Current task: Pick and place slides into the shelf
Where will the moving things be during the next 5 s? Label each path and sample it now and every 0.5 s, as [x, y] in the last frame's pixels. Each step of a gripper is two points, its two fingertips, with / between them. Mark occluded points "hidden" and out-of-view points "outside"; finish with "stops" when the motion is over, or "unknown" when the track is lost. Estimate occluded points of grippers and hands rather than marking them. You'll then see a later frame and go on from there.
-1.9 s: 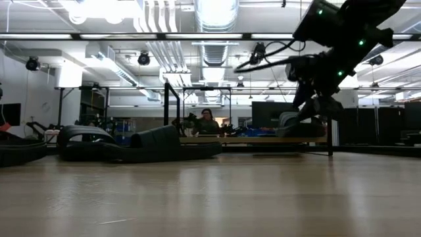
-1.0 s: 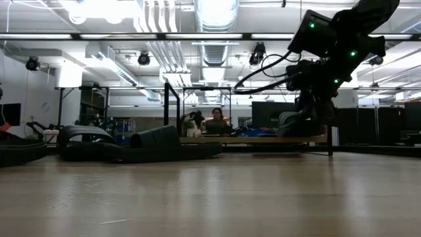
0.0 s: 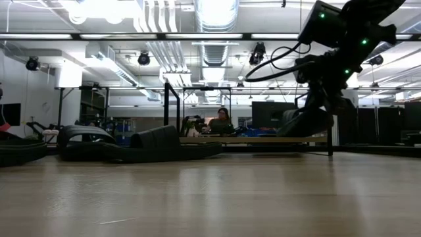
robot's right gripper: [305, 111]/[305, 111] [306, 111]/[306, 111] [306, 115]/[304, 108] [313, 106]/[309, 97] [311, 106]/[308, 100] [311, 112]/[309, 106] [309, 116]/[305, 106] [310, 119]/[307, 110] [311, 120]/[309, 114] [312, 116]/[312, 116] [313, 112]/[313, 111]

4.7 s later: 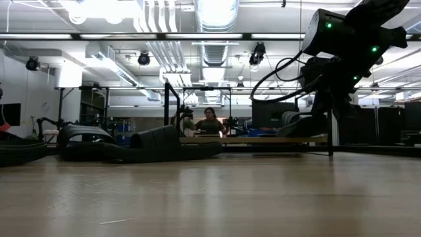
robot's left gripper: outside outside outside outside outside [132, 15]/[132, 6] [109, 68]/[119, 60] [133, 95]/[146, 83] [123, 107]/[138, 92] [119, 127]/[138, 113] [132, 141]/[151, 127]
robot's right gripper: [312, 115]/[312, 114] [314, 112]/[313, 110] [316, 117]/[312, 109] [318, 119]/[314, 110] [305, 87]/[303, 83] [290, 49]/[293, 49] [299, 57]/[304, 56] [299, 56]/[303, 54] [303, 49]/[306, 48] stops

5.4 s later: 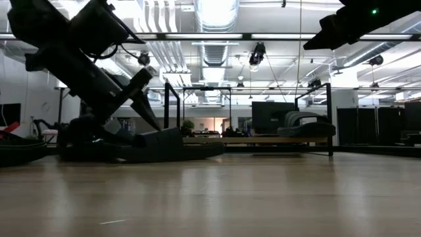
black slide sandal: [165, 147] [170, 140] [176, 117] [190, 93] [204, 69] [211, 47] [210, 41] [216, 38] [234, 32] [241, 34] [240, 33]
robot's left gripper: [142, 144]/[159, 130] [163, 132]/[165, 130] [170, 98]/[170, 98] [180, 62]/[180, 62] [189, 46]/[189, 46] [195, 24]/[195, 24] [194, 18]/[194, 18] [193, 14]/outside [184, 4]/outside [184, 8]/[186, 17] [198, 4]/[200, 14]
robot's right gripper: [304, 47]/[307, 47] [304, 47]/[306, 47] [293, 38]/[293, 38] [284, 41]/[277, 32] [250, 63]/[243, 44] [237, 61]/[231, 44] [239, 58]/[236, 49] [243, 51]/[242, 48] [263, 42]/[262, 40] [267, 47]/[266, 45] [265, 45]/[265, 44]

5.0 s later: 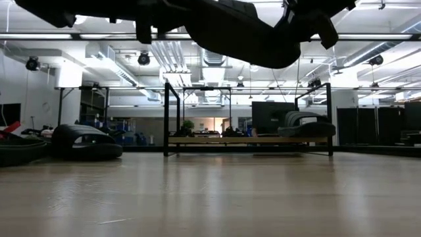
black slide sandal: [240, 33] [239, 34] [223, 46] [215, 56] [235, 51] [249, 34] [259, 24] [264, 23] [269, 23] [285, 15] [287, 22]
robot's left gripper: [198, 4]/[200, 14] [208, 17]/[208, 19] [204, 21]/[204, 22] [202, 43]/[203, 45] [224, 46]/[224, 47] [237, 22]/[237, 23] [241, 11]/[241, 13] [244, 5]/[244, 7] [235, 2]/[235, 5] [215, 3]/[215, 7] outside
robot's right gripper: [265, 45]/[265, 44] [265, 45]/[264, 43] [266, 34]/[267, 30] [266, 13]/[268, 11] [270, 10]/[270, 8] outside/[275, 2] [276, 4]/[273, 9] [273, 5]/[272, 7] [278, 4]/[278, 4] [285, 8]/[285, 8] [301, 6]/[301, 6]

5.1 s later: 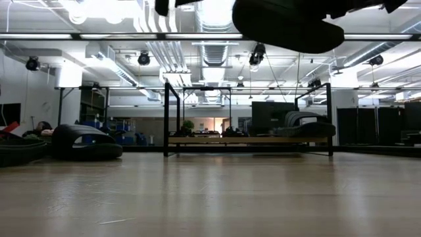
black slide sandal: [287, 24] [280, 28] [271, 24] [262, 19] [250, 19] [231, 33] [231, 36] [234, 35] [239, 29] [245, 23] [256, 18]
robot's left gripper: outside outside/[229, 1] outside/[232, 9] [232, 1]/[231, 8] [227, 7]/[227, 7] [216, 18]/[216, 18] [219, 24]/[219, 24] [221, 20]/[221, 20] [225, 13]/[225, 13] [227, 11]/[228, 12] outside
robot's right gripper: [296, 6]/[296, 6] [289, 10]/[289, 10] [277, 2]/[277, 2] outside outside outside [252, 7]/[249, 1] [237, 13]/[235, 5] [234, 16]/[233, 8] [234, 11]/[234, 9] outside

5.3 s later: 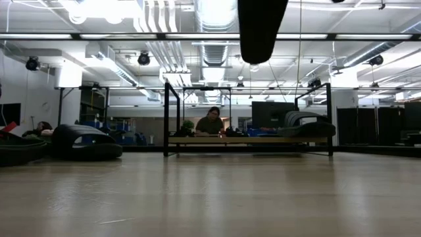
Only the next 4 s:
black slide sandal: [262, 14] [261, 8] [258, 5] [253, 3] [253, 6] [255, 17] [257, 18] stops
robot's left gripper: outside outside [225, 5]/[225, 14] [233, 11]/[236, 23] [242, 16]/[243, 18] [234, 38]/[234, 40] [227, 54]/[226, 57] [232, 41]/[232, 44] [234, 37]/[234, 39]

